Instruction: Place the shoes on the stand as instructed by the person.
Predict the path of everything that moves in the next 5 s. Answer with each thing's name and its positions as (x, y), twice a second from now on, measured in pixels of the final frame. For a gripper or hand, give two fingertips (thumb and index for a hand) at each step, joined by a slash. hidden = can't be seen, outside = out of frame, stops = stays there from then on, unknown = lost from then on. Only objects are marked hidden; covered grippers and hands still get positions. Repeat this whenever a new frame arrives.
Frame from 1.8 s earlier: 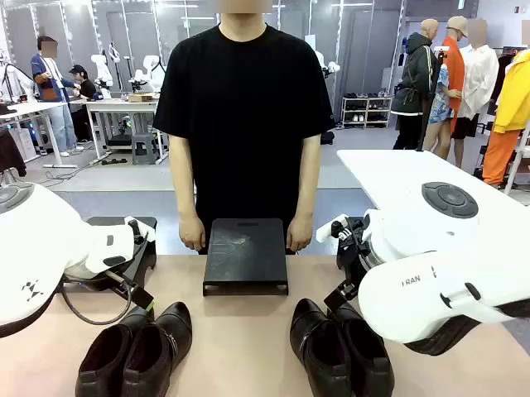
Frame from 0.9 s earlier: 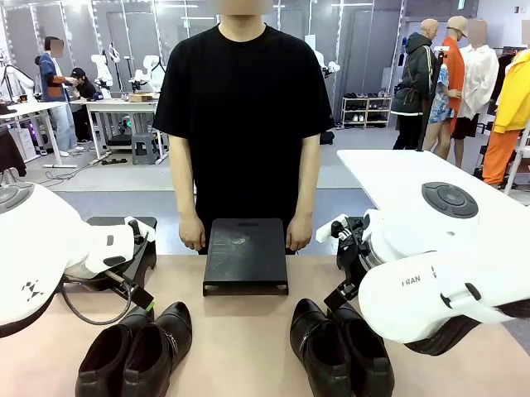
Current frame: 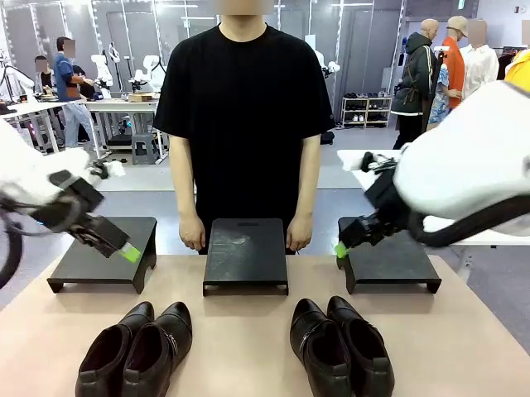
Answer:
hand on the left: (204, 246)/(199, 250) (205, 246)/(200, 250) (206, 244)/(201, 249) (208, 243)/(204, 248) (211, 240)/(207, 245) (194, 186)/(189, 194) (208, 170)/(205, 187) (225, 187)/(225, 211) (224, 187)/(225, 212) (229, 187)/(227, 209) (234, 187)/(229, 207)
hand on the right: (288, 246)/(293, 251) (288, 246)/(293, 251) (291, 246)/(296, 250) (293, 246)/(298, 250) (297, 246)/(302, 250) (307, 247)/(312, 251) (300, 243)/(305, 247) (295, 237)/(300, 241) (294, 240)/(299, 243) (302, 240)/(307, 243) (311, 240)/(316, 244)
robot's left gripper: (137, 260)/(115, 253) (29, 223)/(29, 239) outside outside outside outside outside outside outside outside outside
robot's right gripper: (367, 244)/(337, 253) (437, 245)/(425, 229) outside outside outside stops

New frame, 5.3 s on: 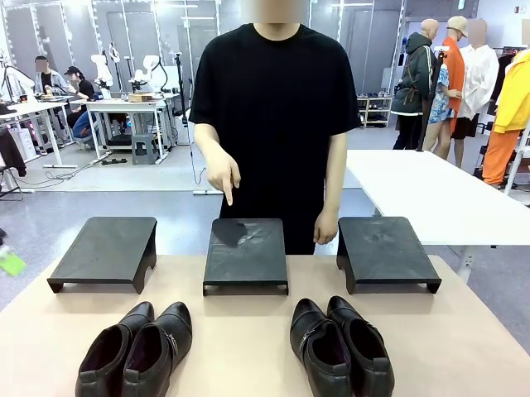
black leather dress shoe: (111, 353) (111, 353) (111, 353) (111, 353) (111, 353) (111, 353) (111, 353) (111, 352) (102, 337) (93, 322) (105, 312)
black leather dress shoe: (157, 352) (157, 352) (157, 352) (157, 352) (157, 352) (156, 352) (155, 352) (153, 351) (145, 338) (138, 323) (149, 313)
hand on the right: (316, 241)/(320, 244) (317, 240)/(322, 244) (316, 240)/(321, 244) (304, 240)/(310, 244) (304, 241)/(309, 244) stops
robot's left gripper: (14, 271)/outside (75, 318)/(29, 318) (123, 334)/(74, 333) (143, 334)/(97, 335) (149, 346)/(104, 347) (145, 357)/(117, 358) (140, 364)/(121, 364) (133, 365)/(129, 365) (123, 346)/(119, 346) (116, 323)/(111, 322) (115, 330)/(110, 329)

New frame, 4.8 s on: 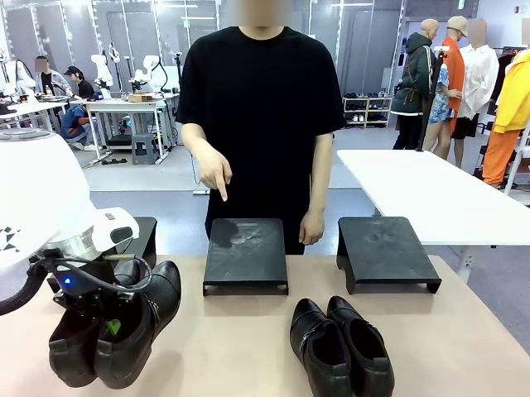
black leather dress shoe: (92, 323) (124, 296) (156, 268) (188, 244) (216, 231) (226, 226) (229, 234) (228, 238) (228, 241) stops
black leather dress shoe: (137, 324) (167, 296) (197, 268) (227, 243) (252, 230) (260, 225) (261, 233) (261, 237) (260, 241) stops
hand on the left: (229, 183)/(225, 201) (229, 182)/(226, 200) (230, 182)/(227, 200) (231, 182)/(228, 199) outside outside outside outside outside (217, 233)/(213, 238) (215, 234)/(211, 239)
robot's left gripper: (115, 328)/(110, 328) (116, 330)/(111, 330) (160, 290)/(156, 290) (205, 248)/(201, 248) (234, 236)/(231, 236) (244, 231)/(240, 231) (246, 238)/(242, 238) (246, 242)/(242, 242) (260, 238)/(228, 238) (262, 235)/(230, 235) (263, 233)/(230, 233)

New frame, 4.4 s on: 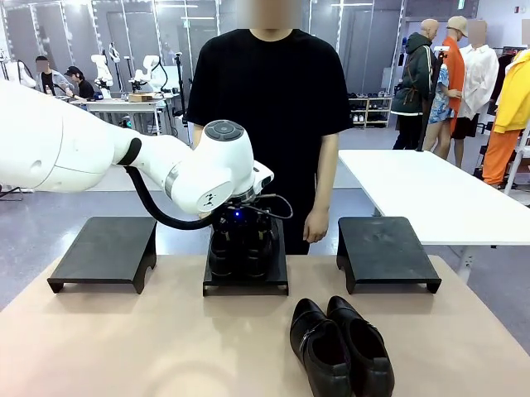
hand on the right: (305, 238)/(310, 242) (304, 240)/(309, 244) (303, 242)/(309, 245) (302, 243)/(308, 246) (301, 243)/(306, 246) (300, 242)/(306, 246) (301, 241)/(306, 246) (302, 242)/(308, 246) (303, 243)/(309, 247) (304, 238)/(310, 243) (309, 226)/(315, 231)
robot's left gripper: (262, 235)/(229, 235) (263, 233)/(231, 233) (263, 234)/(230, 234) (263, 234)/(230, 234) (263, 233)/(230, 233) (245, 216)/(209, 220) (186, 209)/(154, 227) (75, 219)/(62, 252) outside outside outside

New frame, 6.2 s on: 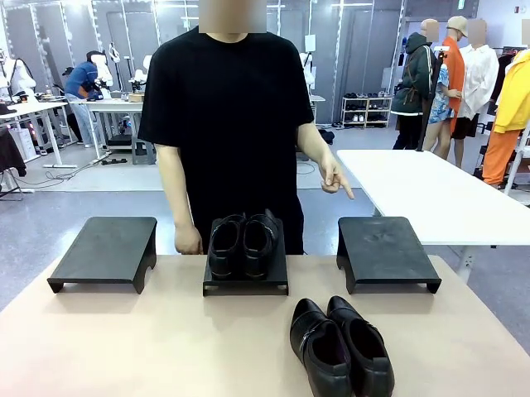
hand on the left: (201, 250)/(195, 256) (207, 245)/(200, 250) (212, 239)/(205, 244) (218, 234)/(211, 240) (224, 229)/(218, 236) (223, 229)/(215, 237) (215, 234)/(207, 241) stops
robot's right gripper: outside outside outside outside/(526, 226) (458, 269)/(424, 254) (408, 295)/(366, 289) (385, 315)/(342, 312) (375, 332)/(331, 331) (373, 349)/(329, 352) (355, 369)/(341, 371) (349, 371)/(348, 371)

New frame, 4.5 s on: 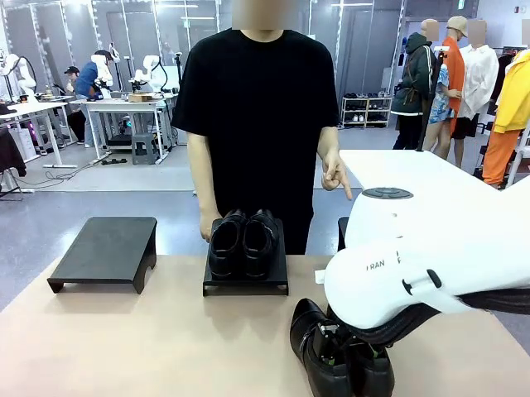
black leather dress shoe: (320, 350) (320, 350) (320, 351) (324, 333) (329, 316) (341, 282) (361, 234) (367, 213) (363, 214) (364, 219) (365, 225)
black leather dress shoe: (363, 349) (363, 349) (359, 348) (363, 330) (368, 311) (380, 277) (398, 231) (401, 212) (395, 213) (396, 219) (396, 225)
hand on the left: (219, 234)/(210, 242) (218, 234)/(209, 242) (217, 235)/(208, 243) (217, 235)/(208, 243) (217, 235)/(208, 243) (217, 235)/(208, 243) (216, 235)/(208, 243) (214, 236)/(207, 244) (212, 238)/(206, 245) (211, 240)/(206, 247) (210, 242)/(206, 248)
hand on the right: (328, 179)/(351, 199) (327, 179)/(350, 199) (327, 179)/(349, 199) (327, 178)/(350, 199) (327, 177)/(350, 199) (327, 176)/(350, 197) (325, 173)/(349, 193) (322, 168)/(345, 186) (319, 176)/(340, 191) (318, 203)/(333, 211) (317, 229)/(326, 232)
robot's right gripper: (355, 369)/(341, 371) (349, 371)/(348, 371) (349, 371)/(345, 371) (349, 371)/(345, 371) (351, 360)/(347, 361) (370, 299)/(366, 299) (393, 245)/(389, 245) (389, 228)/(386, 228) (386, 228)/(383, 228) (387, 237)/(384, 237) (385, 240)/(382, 240)

